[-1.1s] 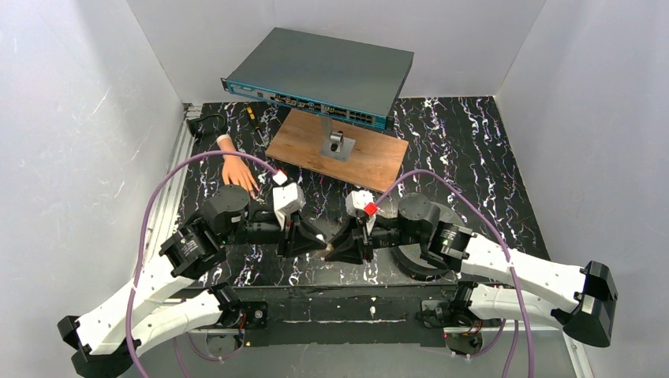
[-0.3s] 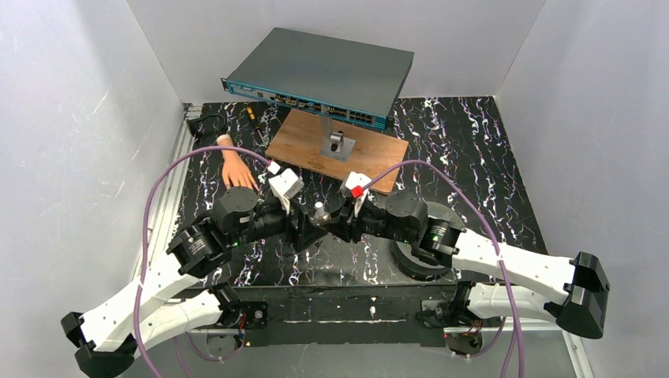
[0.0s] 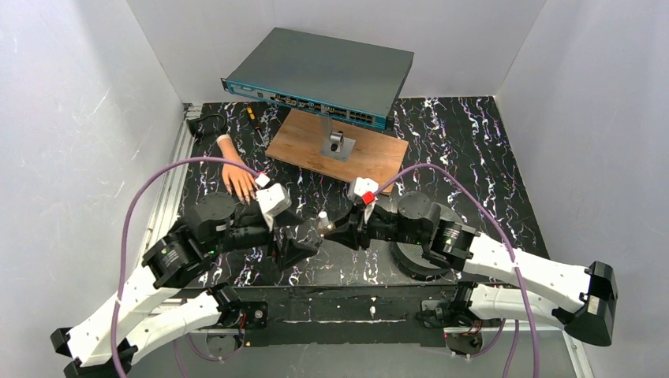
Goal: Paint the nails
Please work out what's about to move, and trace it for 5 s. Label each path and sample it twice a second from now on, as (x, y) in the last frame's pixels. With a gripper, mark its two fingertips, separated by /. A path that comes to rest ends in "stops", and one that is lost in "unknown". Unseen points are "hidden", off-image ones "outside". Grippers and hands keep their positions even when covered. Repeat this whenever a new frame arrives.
nail polish bottle with white cap: (325, 223) (328, 250) (326, 253) (325, 245) (321, 225) (317, 210) (319, 212) (326, 223) (327, 239) (328, 253) (325, 235)
left gripper: (318, 250)/(305, 220) (316, 265)/(318, 242) (323, 260)/(326, 246) (323, 248)/(325, 239) (320, 225)/(321, 218) (318, 216)/(316, 207) (319, 232)/(310, 214) (322, 247)/(310, 225) (325, 252)/(320, 237) (327, 256)/(329, 246) (325, 237)/(325, 228)
right gripper: (324, 237)/(331, 223) (329, 263)/(333, 249) (328, 266)/(332, 251) (325, 260)/(331, 245) (320, 238)/(327, 225) (318, 222)/(323, 211) (320, 225)/(326, 213) (323, 237)/(332, 224) (326, 253)/(333, 239) (328, 267)/(333, 252) (325, 250)/(331, 235)

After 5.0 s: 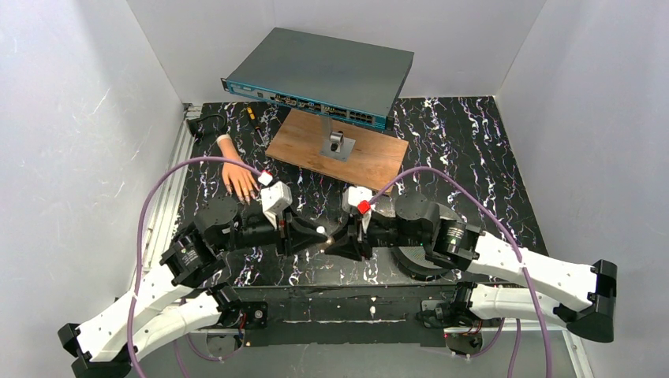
nail polish bottle with white cap: (325, 236) (323, 212) (325, 205) (328, 245) (326, 254) (324, 255) (322, 242) (323, 214) (324, 216) (337, 239) (329, 256)
left gripper: (325, 238)/(325, 229) (323, 212)/(322, 205) (322, 229)/(308, 207) (308, 263)/(305, 233) (314, 264)/(315, 243) (322, 258)/(324, 248) (321, 244)/(322, 236) (324, 216)/(322, 209) (321, 228)/(313, 211) (297, 268)/(291, 226) (313, 268)/(316, 240)
right gripper: (325, 251)/(331, 236) (320, 224)/(327, 213) (322, 219)/(331, 207) (329, 259)/(335, 244) (328, 269)/(333, 253) (325, 271)/(330, 255) (322, 257)/(328, 241) (321, 227)/(329, 216) (324, 229)/(332, 218) (337, 252)/(344, 239) (332, 270)/(338, 254)

